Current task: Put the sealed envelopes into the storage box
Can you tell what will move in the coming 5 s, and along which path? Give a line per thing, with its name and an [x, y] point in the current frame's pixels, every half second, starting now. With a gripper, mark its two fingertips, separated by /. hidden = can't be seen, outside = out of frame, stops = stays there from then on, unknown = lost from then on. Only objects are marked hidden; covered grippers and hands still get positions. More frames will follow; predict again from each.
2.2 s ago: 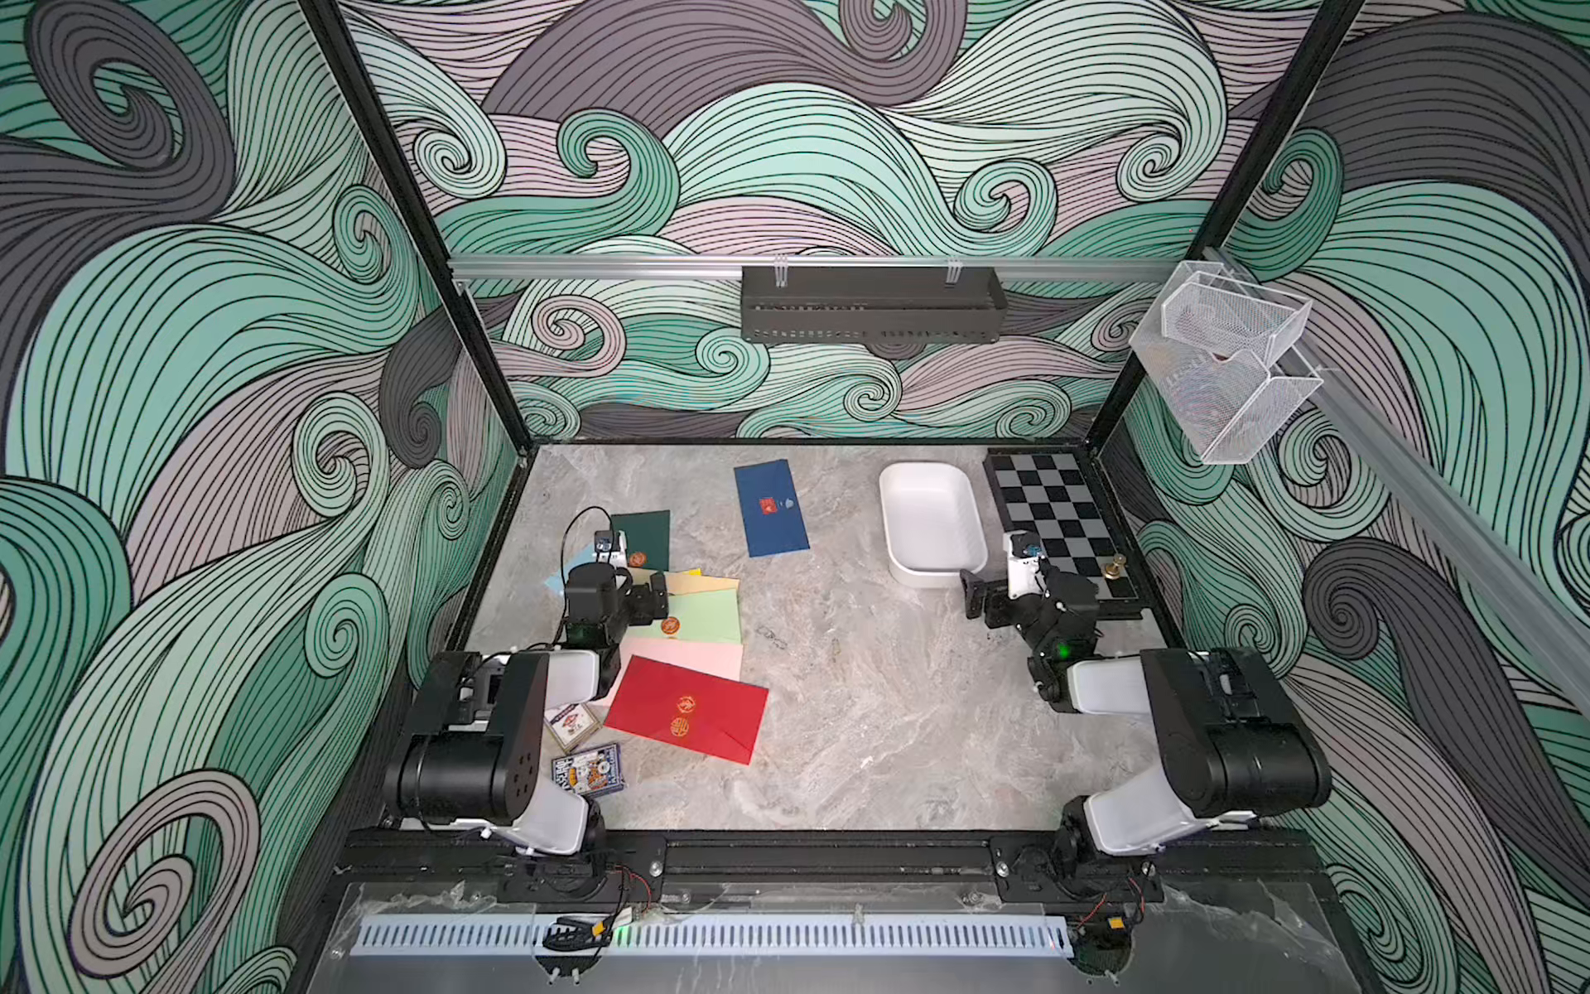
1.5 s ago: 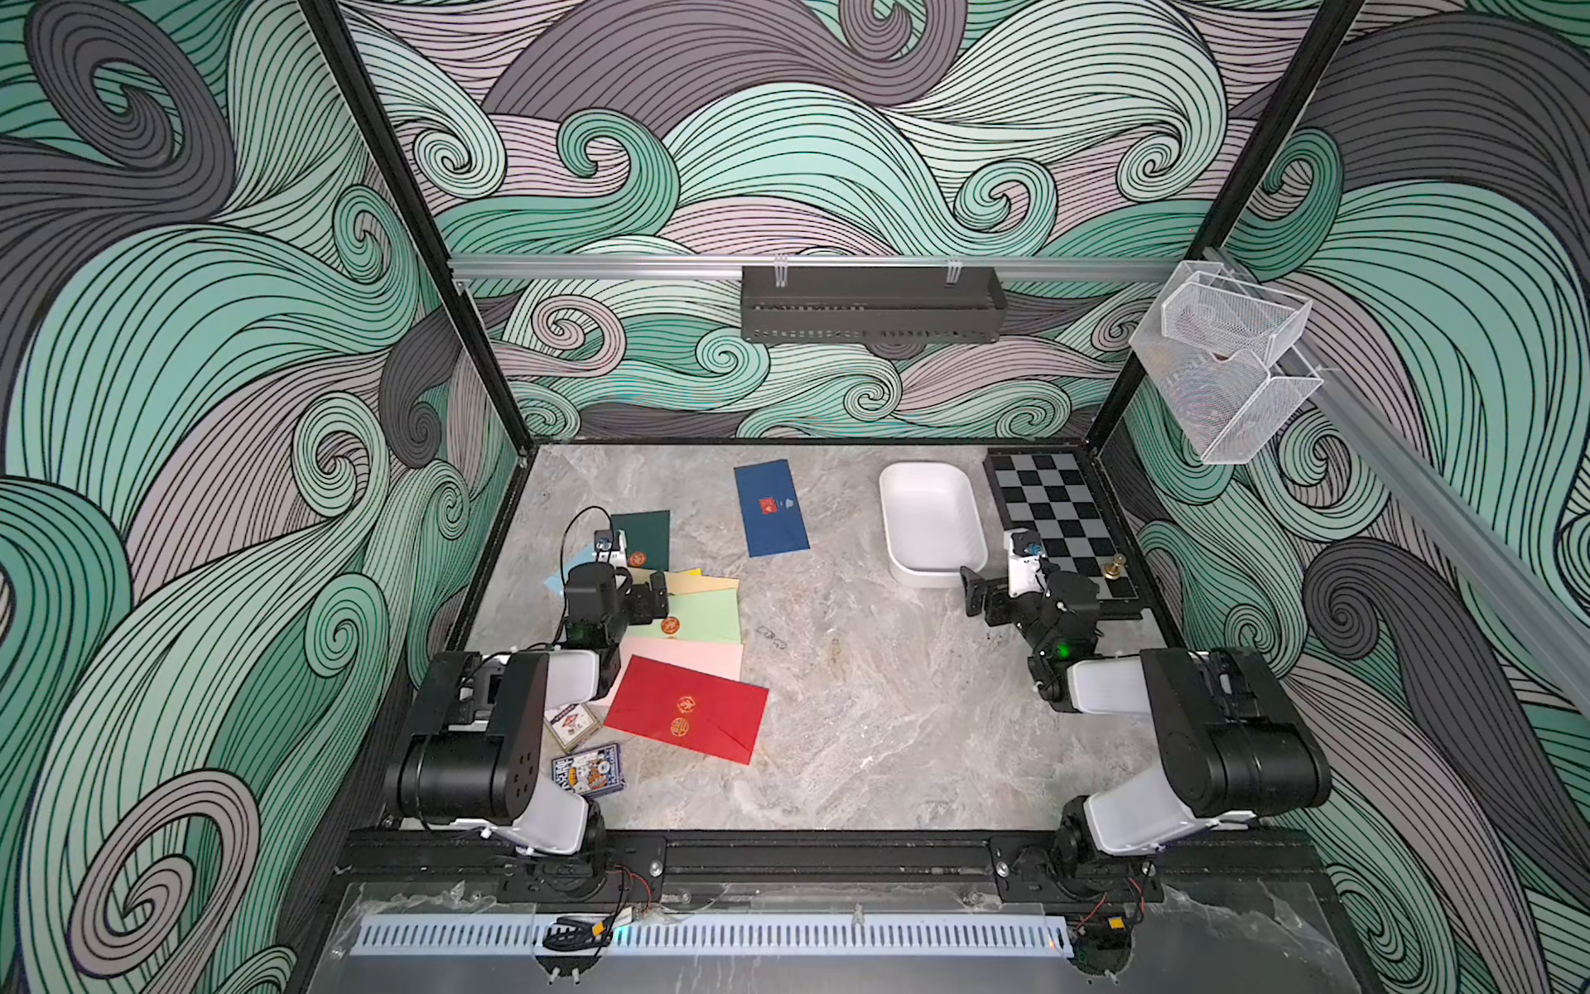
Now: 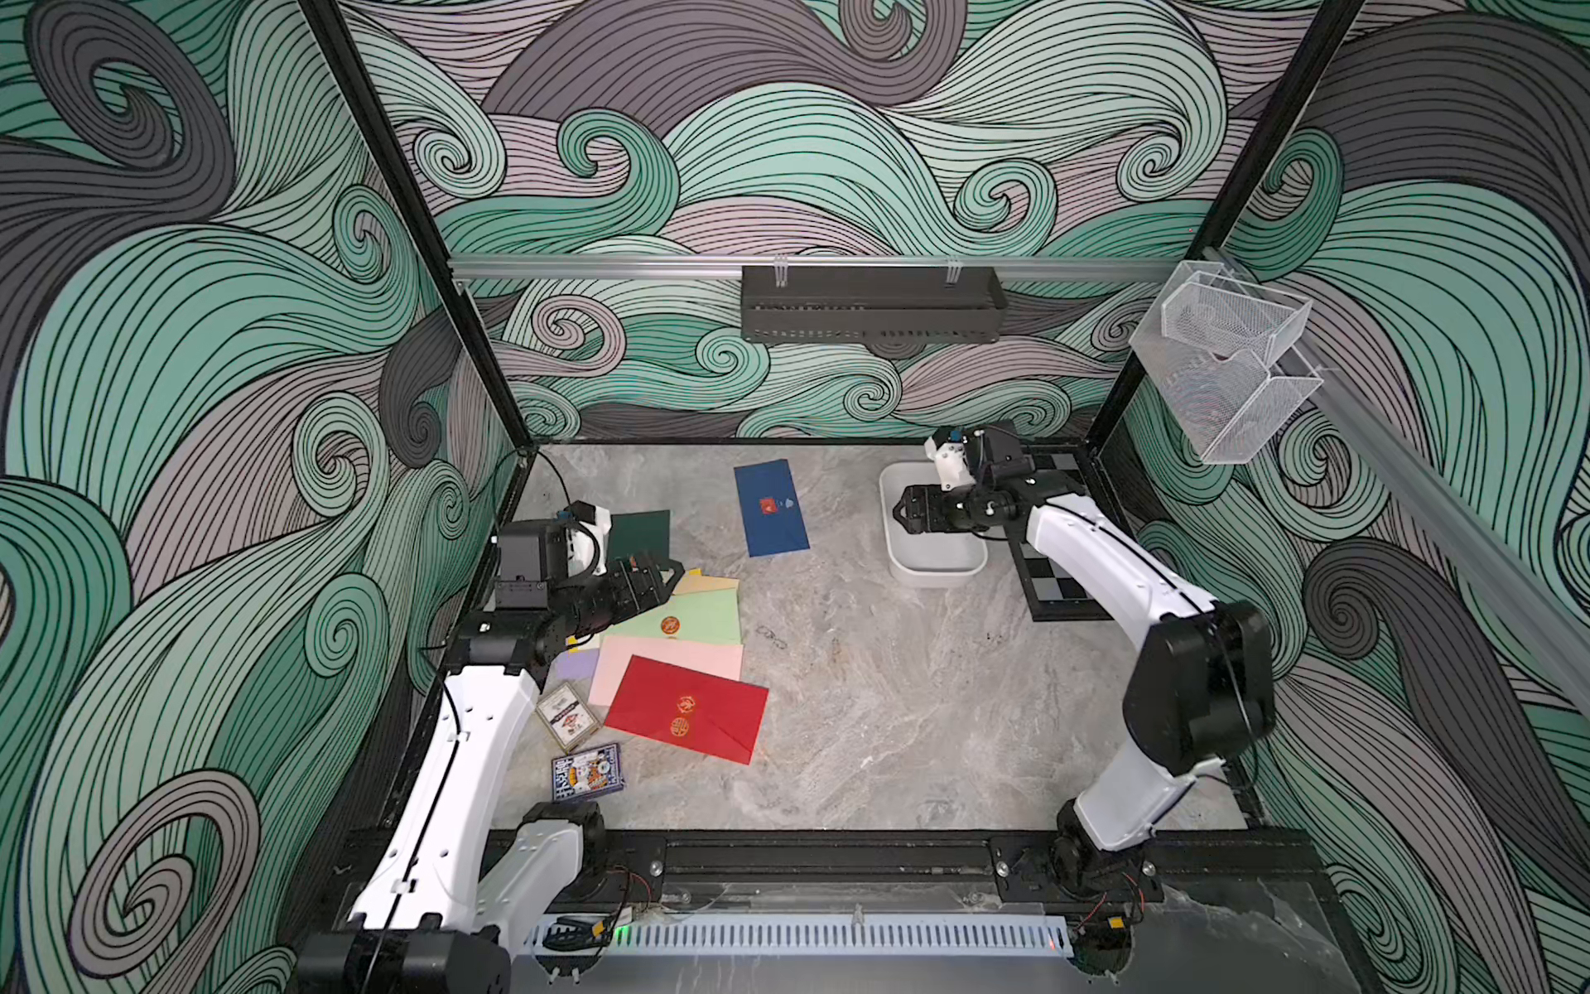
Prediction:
white storage box: [932, 522] [935, 521] [927, 544] [904, 599] [890, 643] stops
dark blue sealed envelope: [770, 507] [770, 507] [770, 507] [770, 507] [770, 507] [770, 507] [770, 507] [774, 518] [780, 539] [790, 557] [788, 557]
left gripper: [671, 594]/[683, 567] [671, 615]/[683, 588] [671, 617]/[683, 592] [671, 619]/[684, 595] [673, 621]/[686, 596] [696, 609]/[709, 589] [738, 557]/[757, 539] [765, 537]/[789, 519] [770, 564]/[798, 547] [763, 549]/[788, 532] [746, 571]/[771, 549]
right gripper: [904, 529]/[892, 507] [888, 529]/[876, 514] [887, 561]/[876, 549] [888, 635]/[881, 623] [896, 701]/[896, 689] [896, 683]/[881, 661] [902, 659]/[876, 633] [905, 651]/[881, 624] [902, 634]/[879, 606] [855, 567]/[832, 552] [827, 548]/[806, 538]

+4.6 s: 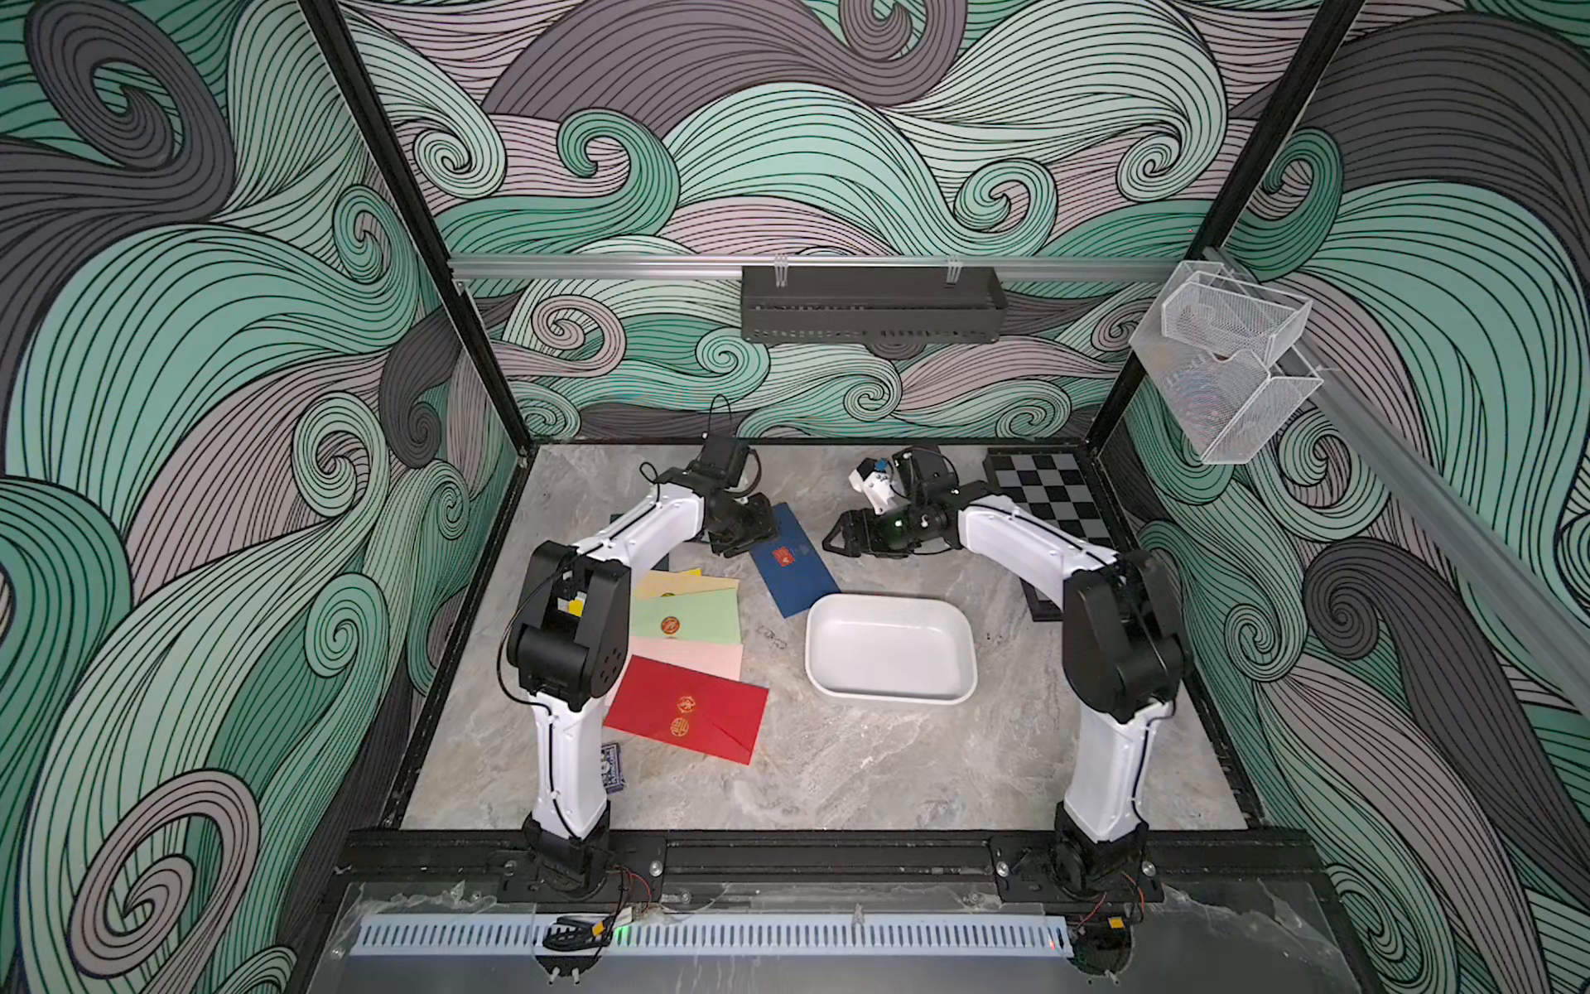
dark blue sealed envelope: [790, 557] [788, 557] [792, 557] [810, 552] [827, 547] [838, 542] [838, 536] [837, 535] [847, 537] stops
left gripper: [750, 547]/[775, 529] [745, 577]/[770, 554] [753, 572]/[778, 552] [779, 576]/[804, 556] [806, 581]/[831, 561] [813, 567]/[839, 548] [787, 527]/[813, 511] [768, 523]/[790, 507] [770, 538]/[791, 521] [773, 554]/[792, 534] [785, 547]/[802, 527]
right gripper: [845, 554]/[822, 542] [822, 547]/[802, 537] [827, 549]/[807, 534] [857, 548]/[836, 531] [886, 547]/[865, 529] [905, 547]/[883, 526] [906, 547]/[883, 524] [901, 545]/[878, 523] [910, 539]/[885, 518] [919, 532]/[892, 512] [922, 552]/[904, 527]

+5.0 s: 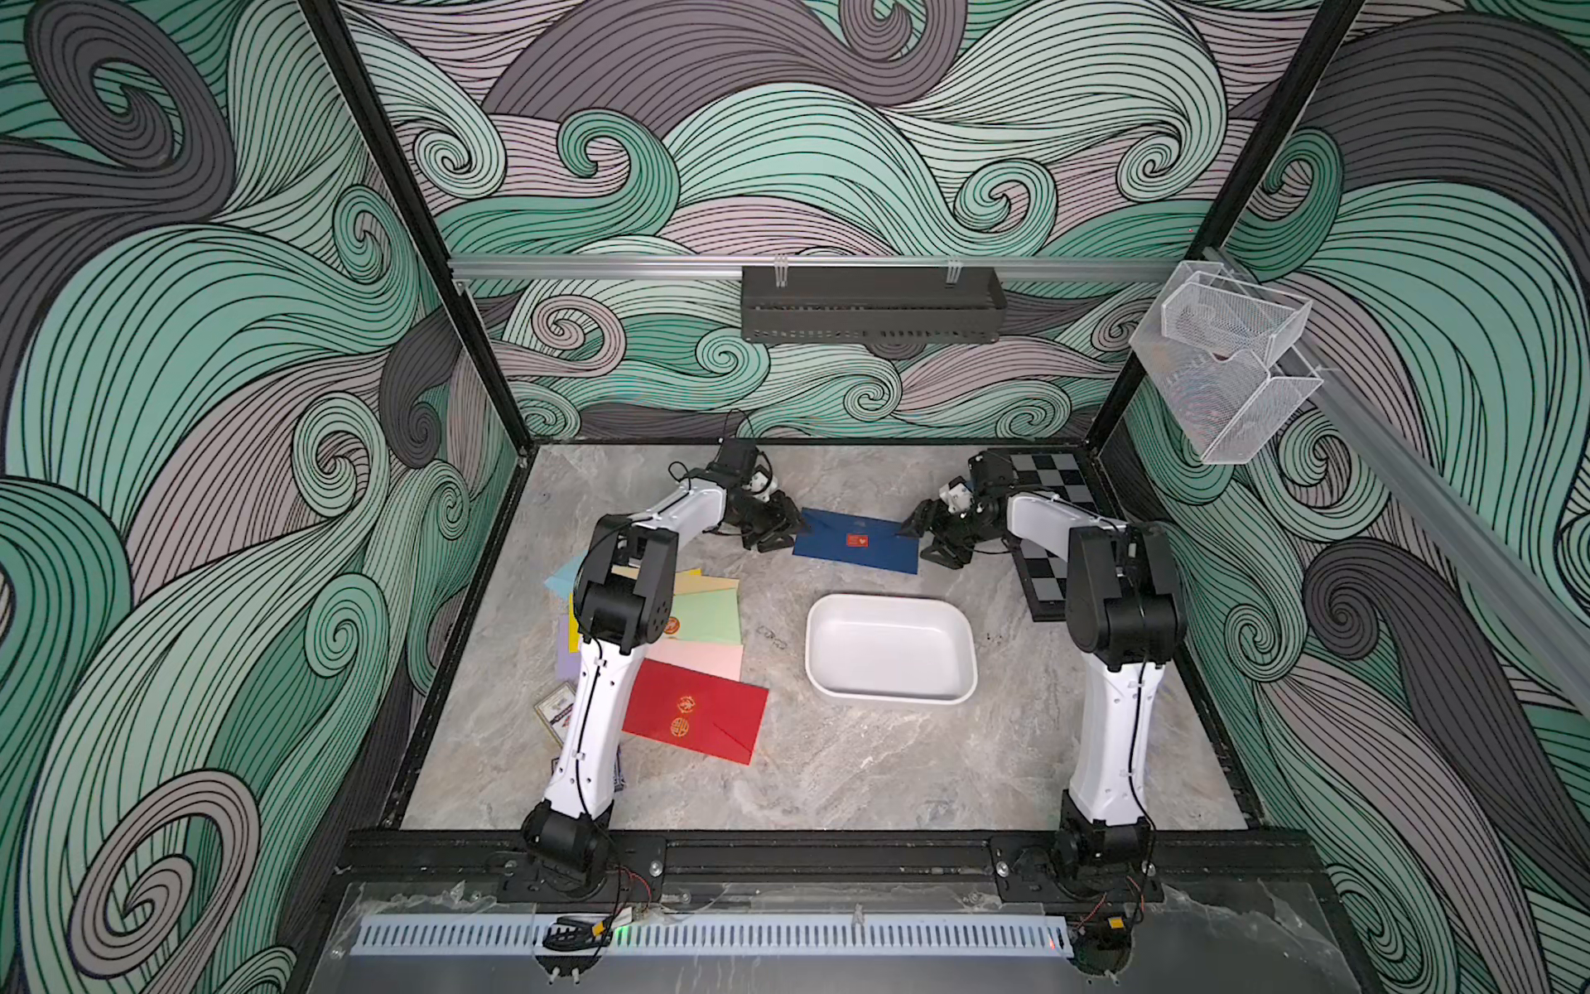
dark blue sealed envelope: [857, 539] [852, 544] [850, 544] [848, 544] [847, 547] [847, 549] [847, 549] [844, 545] [842, 542] [842, 512] [839, 507]
left gripper: [785, 547]/[802, 527] [785, 569]/[805, 547] [790, 548]/[812, 529] [794, 526]/[818, 511] [796, 552]/[820, 536] [798, 577]/[820, 560] [800, 559]/[820, 542] [803, 559]/[823, 543] [805, 559]/[825, 544] [783, 531]/[801, 512] [772, 515]/[790, 496]
right gripper: [922, 552]/[904, 527] [914, 542]/[892, 517] [911, 562]/[890, 538] [907, 582]/[887, 560] [898, 560]/[879, 537] [890, 538]/[873, 513] [892, 551]/[874, 529] [879, 546]/[859, 525] [867, 542]/[845, 522] [862, 512]/[857, 507] [864, 509]/[860, 504]

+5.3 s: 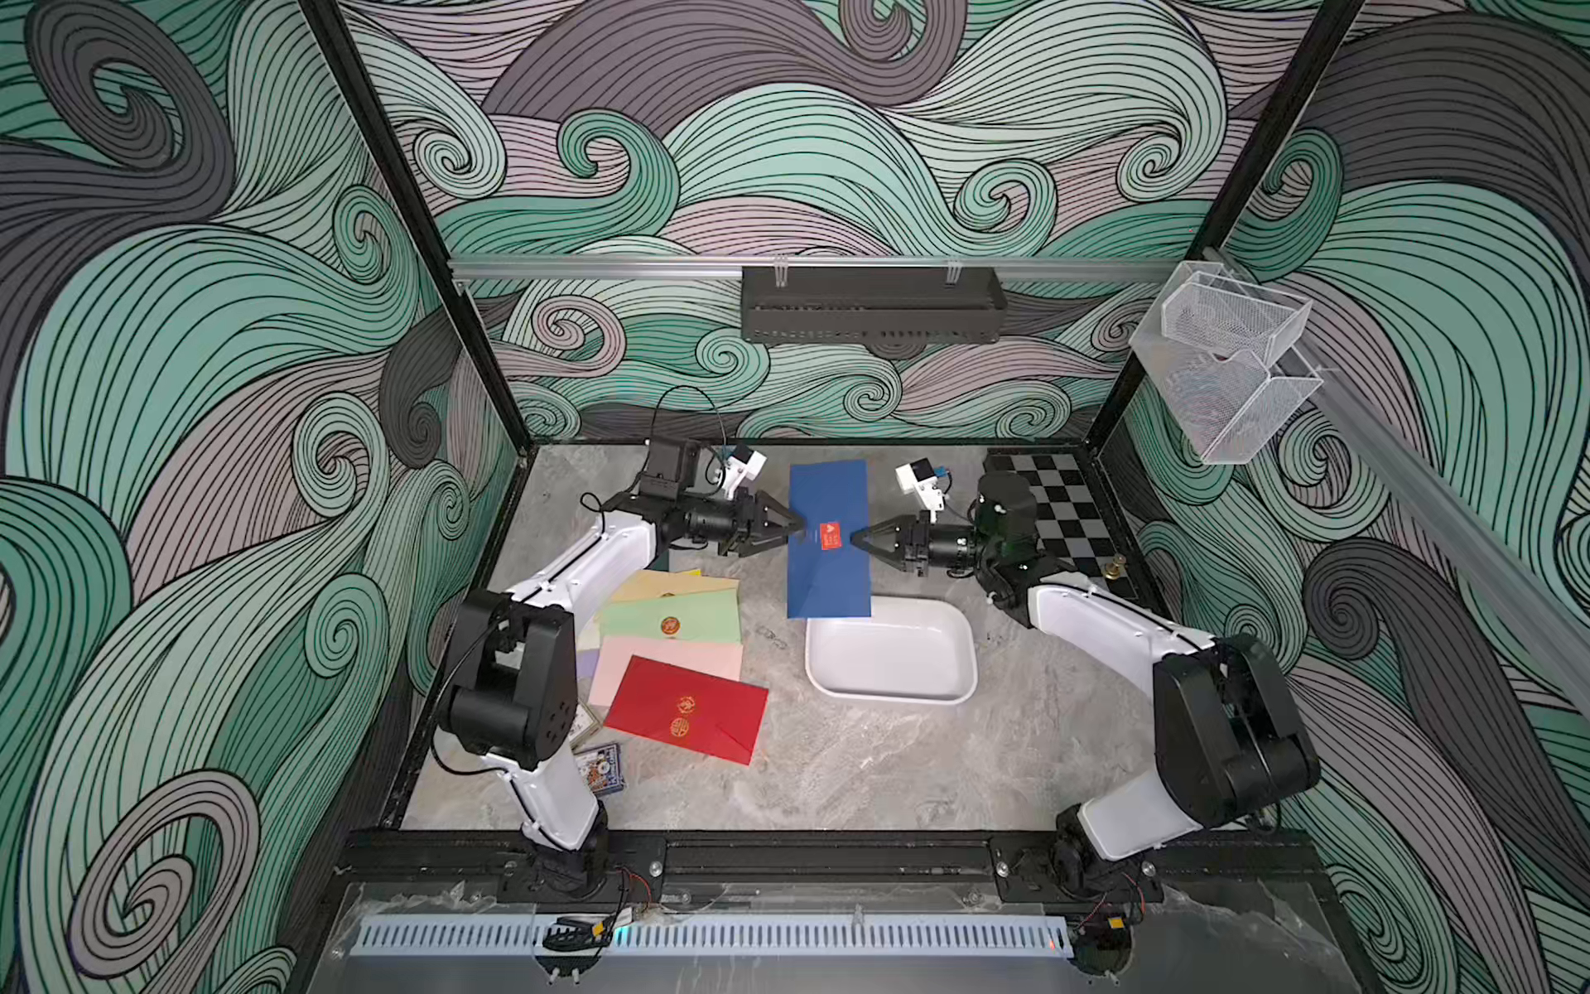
dark blue sealed envelope: [827, 537] [822, 532] [826, 536] [884, 556] [913, 585] [898, 611] [889, 626] stops
left gripper: [790, 539]/[807, 524] [790, 534]/[807, 524] [817, 537]/[819, 534] [866, 558]/[870, 553] [894, 586]/[898, 582] [888, 614]/[893, 611] [882, 630]/[892, 628] [880, 623]/[903, 620] [858, 612]/[886, 604] [797, 606]/[821, 586] [740, 603]/[760, 571]
right gripper: [852, 539]/[850, 534] [850, 537]/[847, 532] [894, 561]/[881, 545] [957, 627]/[938, 599] [982, 665]/[966, 634] [991, 675]/[979, 643] [996, 681]/[985, 649] [996, 681]/[984, 649] [988, 667]/[975, 637] [968, 633]/[954, 608] [948, 601]/[933, 581]

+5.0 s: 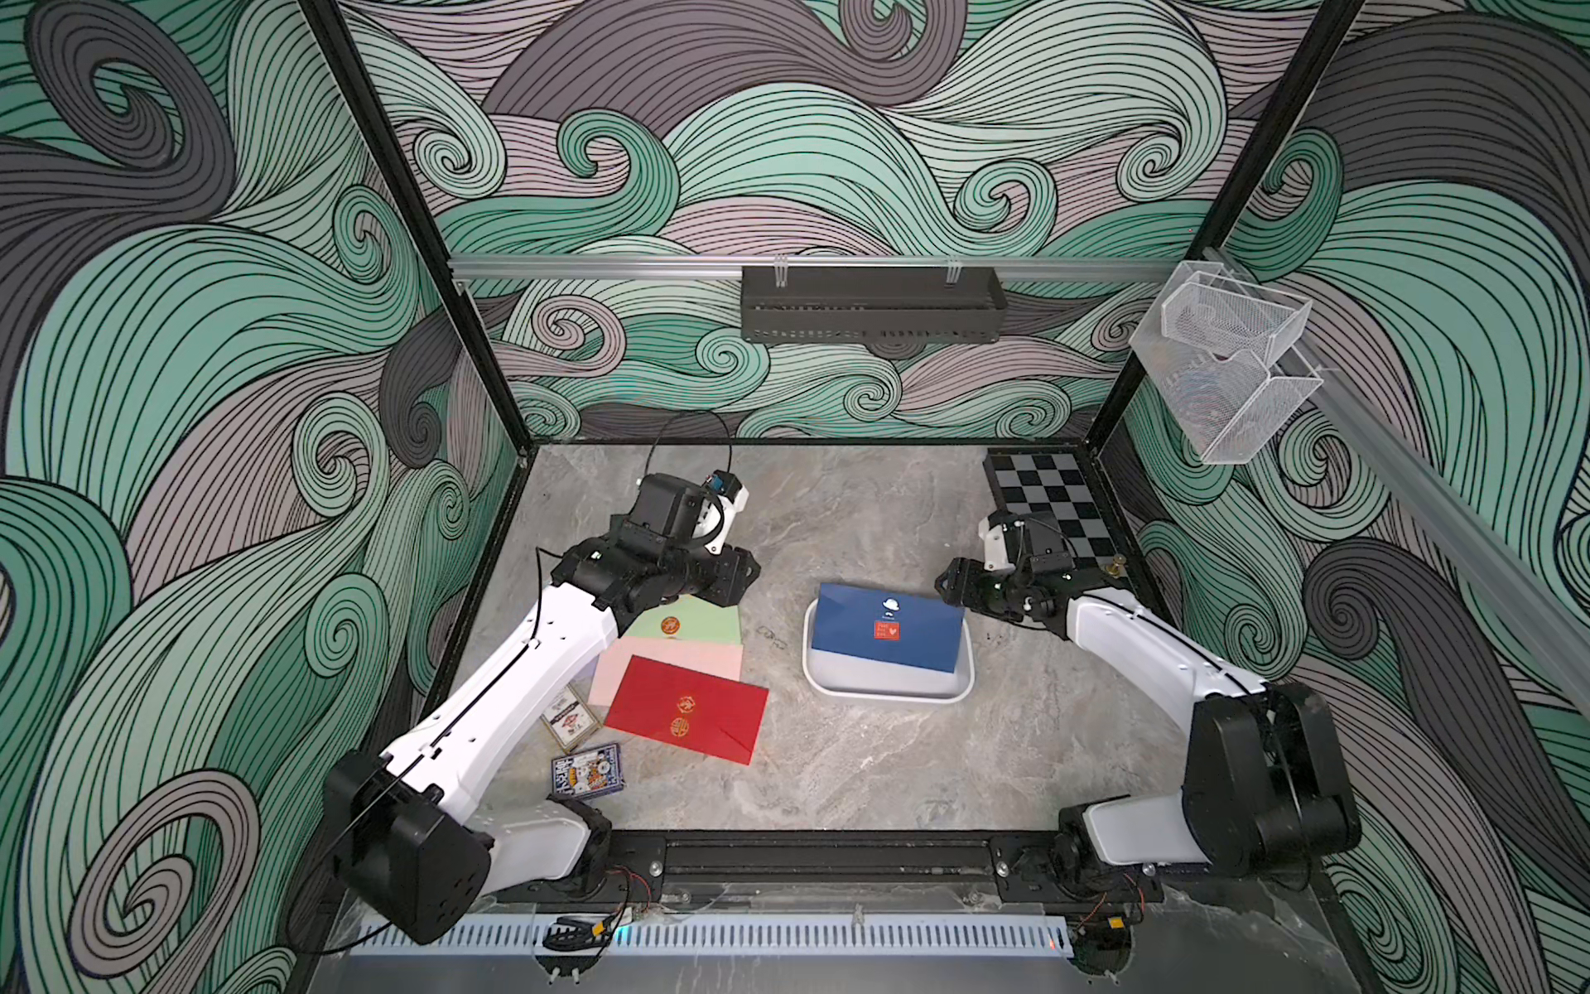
light green sealed envelope: [671, 619] [671, 619] [671, 619] [671, 619] [671, 619] [671, 619] [671, 619] [678, 616] [728, 596] stops
pink envelope: [666, 673] [666, 673] [666, 673] [666, 673] [666, 673] [666, 673] [666, 673] [670, 671] [696, 659] stops
tan envelope: [668, 601] [668, 601] [668, 601] [668, 601] [668, 601] [668, 601] [668, 601] [675, 599] [716, 584] stops
yellow envelope: [636, 609] [636, 609] [636, 609] [636, 609] [636, 609] [636, 609] [636, 609] [643, 606] [686, 589] stops
left gripper: [740, 601]/[760, 569] [740, 615]/[760, 583] [740, 616]/[760, 586] [740, 616]/[760, 586] [740, 616]/[760, 586] [740, 619]/[760, 589] [706, 610]/[718, 585] [684, 625]/[715, 606] [747, 582]/[775, 567] [708, 569]/[735, 549] [688, 597]/[714, 577]
right gripper: [949, 601]/[934, 581] [940, 600]/[925, 580] [941, 601]/[926, 581] [939, 606]/[927, 586] [930, 611]/[915, 591] [922, 600]/[907, 582] [927, 589]/[912, 569] [911, 584]/[893, 564] [899, 567]/[879, 548] [857, 554]/[835, 542] [820, 566]/[796, 555]

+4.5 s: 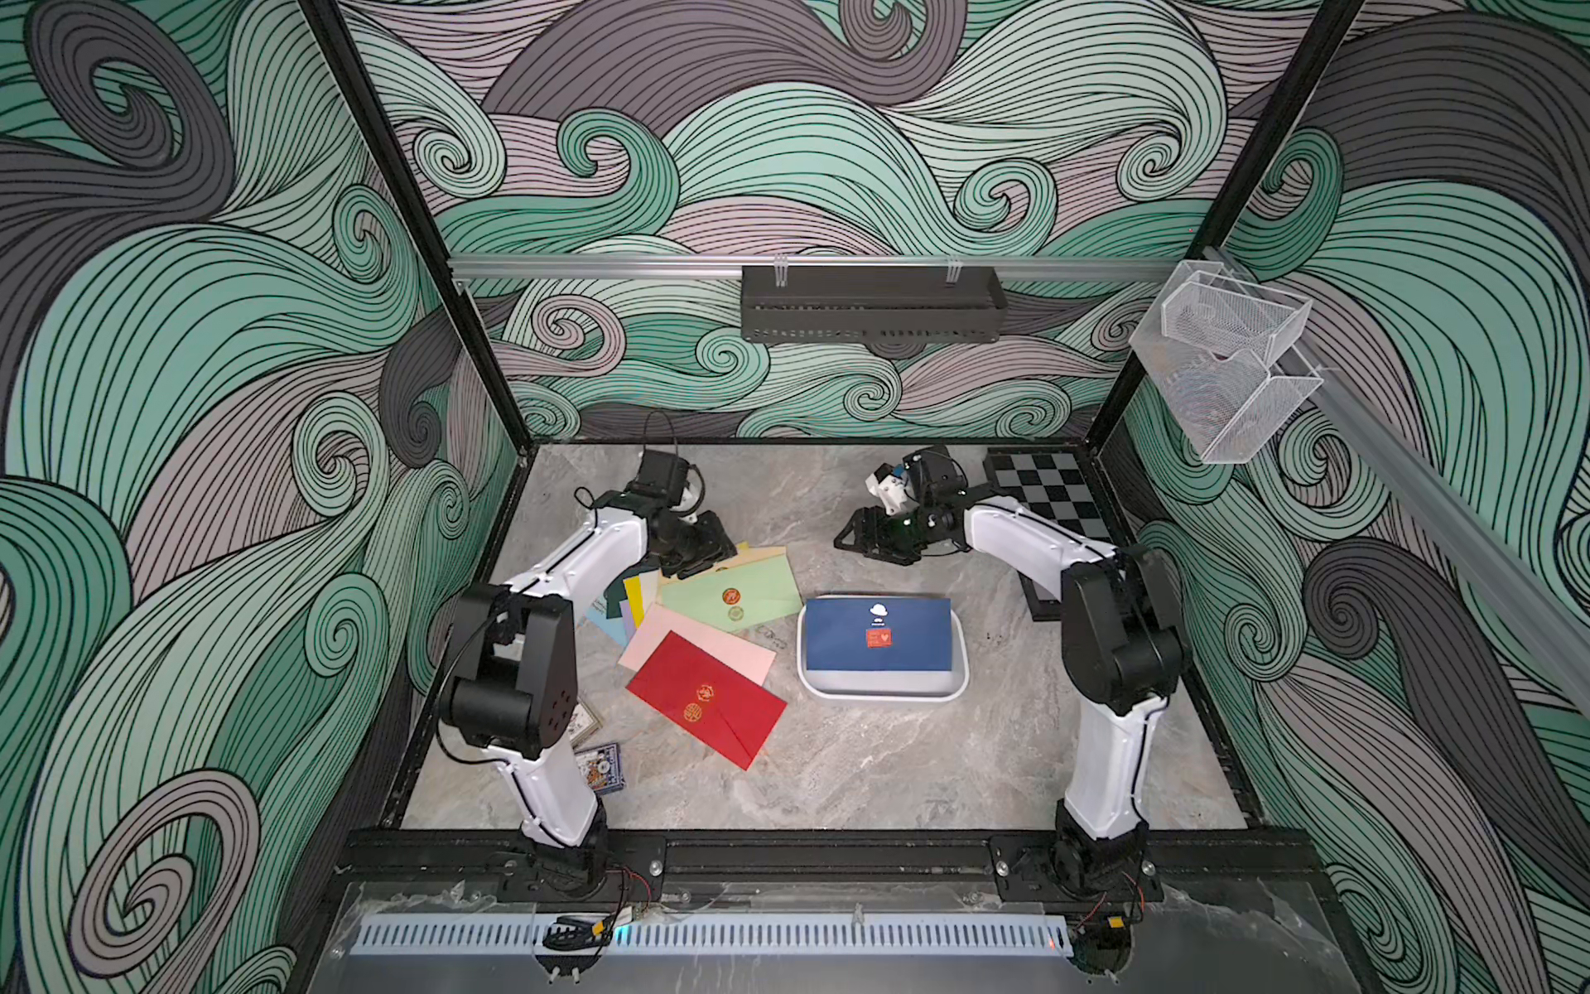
light green sealed envelope: [730, 594] [728, 595] [725, 596] [718, 596] [712, 589] [722, 572] [768, 558] [770, 546] [772, 535] [791, 512] [796, 514]
left gripper: [708, 569]/[735, 549] [688, 597]/[714, 577] [671, 621]/[696, 601] [671, 621]/[696, 601] [675, 617]/[699, 598] [695, 567]/[713, 548] [739, 569]/[748, 557] [744, 551]/[751, 542] [750, 533]/[754, 527] [761, 510]/[764, 505] [765, 512]/[768, 507]
right gripper: [857, 554]/[835, 542] [820, 566]/[796, 555] [787, 576]/[762, 566] [780, 572]/[756, 562] [767, 570]/[755, 564] [773, 551]/[768, 546] [827, 548]/[823, 541] [841, 538]/[844, 517] [855, 529]/[865, 493] [846, 539]/[852, 498] [830, 531]/[833, 510]

